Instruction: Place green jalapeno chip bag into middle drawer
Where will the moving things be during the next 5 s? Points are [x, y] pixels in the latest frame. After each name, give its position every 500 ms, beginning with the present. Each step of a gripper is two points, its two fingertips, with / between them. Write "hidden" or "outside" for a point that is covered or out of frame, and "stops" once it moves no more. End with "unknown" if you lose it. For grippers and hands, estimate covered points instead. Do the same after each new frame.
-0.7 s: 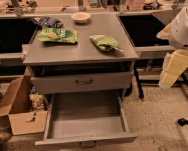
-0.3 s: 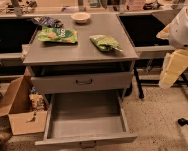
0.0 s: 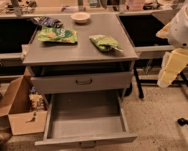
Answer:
robot gripper with yellow fingers: [163, 85]/[159, 82] [150, 72]/[147, 68] [142, 65]/[140, 62] [133, 60]/[131, 58] [118, 54]/[117, 52] [107, 52]/[106, 49] [101, 51]/[101, 47] [99, 50]/[99, 46] [98, 50]/[99, 45] [98, 51]/[100, 45] [101, 49]/[102, 45]

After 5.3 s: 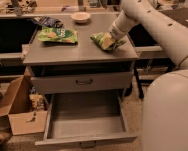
green jalapeno chip bag: [107, 41] [109, 42] [112, 42] [112, 47] [113, 61] [113, 78] [111, 96] [106, 110] [103, 119] [103, 120] [104, 121]
robot gripper with yellow fingers: [104, 48]/[104, 43] [109, 45]/[108, 41] [114, 45]/[112, 40] [115, 51]/[114, 45] [118, 64]/[116, 58] [120, 82]/[118, 74] [119, 100]/[117, 92] [114, 114]/[112, 106] [109, 122]/[108, 115] [109, 123]/[107, 117] [108, 124]/[107, 119]

